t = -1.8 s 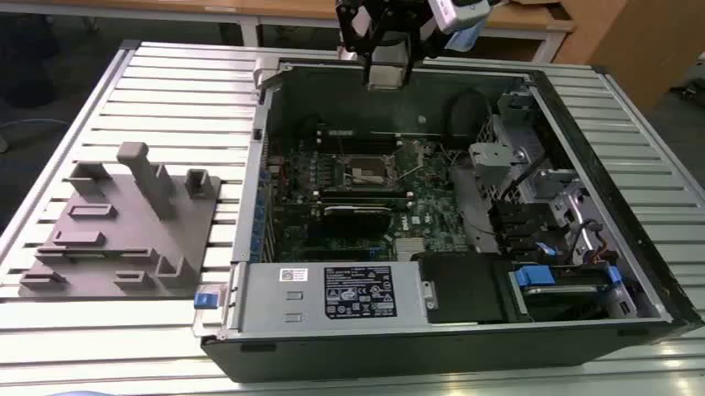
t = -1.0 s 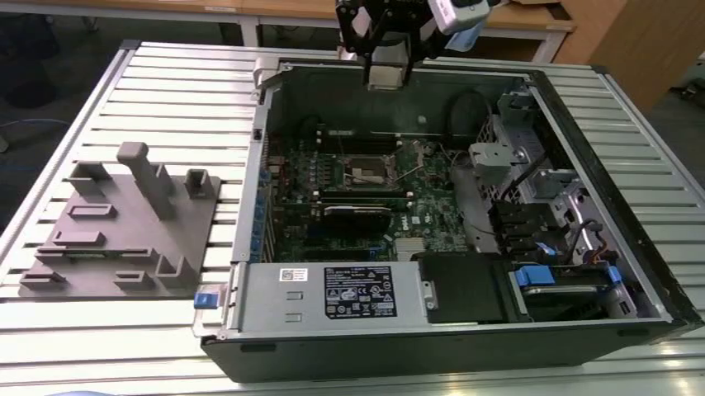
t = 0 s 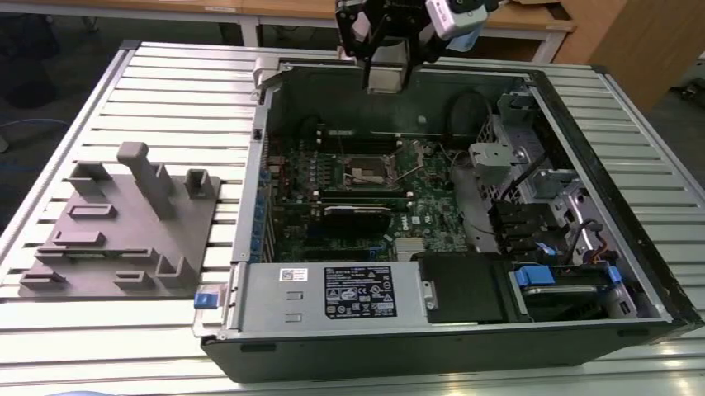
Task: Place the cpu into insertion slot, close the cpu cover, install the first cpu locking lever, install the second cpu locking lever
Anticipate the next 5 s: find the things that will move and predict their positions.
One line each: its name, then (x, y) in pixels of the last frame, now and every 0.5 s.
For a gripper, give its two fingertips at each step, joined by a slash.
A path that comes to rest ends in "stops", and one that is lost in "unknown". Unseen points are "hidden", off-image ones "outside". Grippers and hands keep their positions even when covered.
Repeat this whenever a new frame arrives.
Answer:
silver cpu chip: (384, 80) (384, 82) (383, 84) (383, 86) (382, 88) (382, 89) stops
gripper: (400, 86)/(366, 84) (400, 89)/(366, 86) (399, 91)/(366, 89) (399, 92)/(366, 90) (398, 93)/(365, 91) (398, 95)/(365, 93) (398, 96)/(365, 94) stops

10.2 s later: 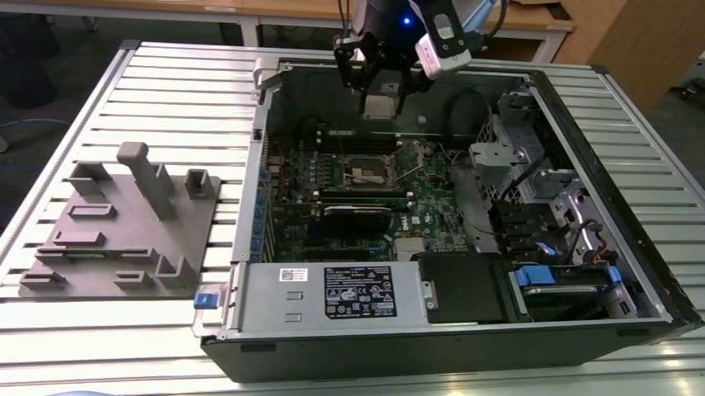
silver cpu chip: (379, 107) (379, 109) (379, 111) (379, 112) (378, 114) (378, 115) (378, 117) stops
gripper: (394, 112)/(363, 110) (394, 114)/(363, 112) (394, 116)/(363, 114) (393, 117)/(362, 115) (393, 117)/(362, 115) (393, 118)/(362, 116) (393, 121)/(362, 119) stops

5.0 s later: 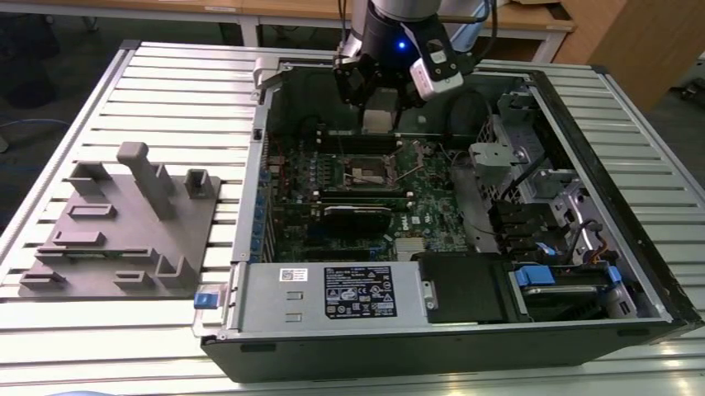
silver cpu chip: (377, 121) (376, 124) (376, 127) (376, 130) (374, 133) (374, 135) stops
gripper: (391, 126)/(361, 124) (391, 127)/(361, 125) (391, 129)/(361, 127) (390, 132)/(360, 131) (389, 137)/(360, 135) (388, 140)/(360, 138) stops

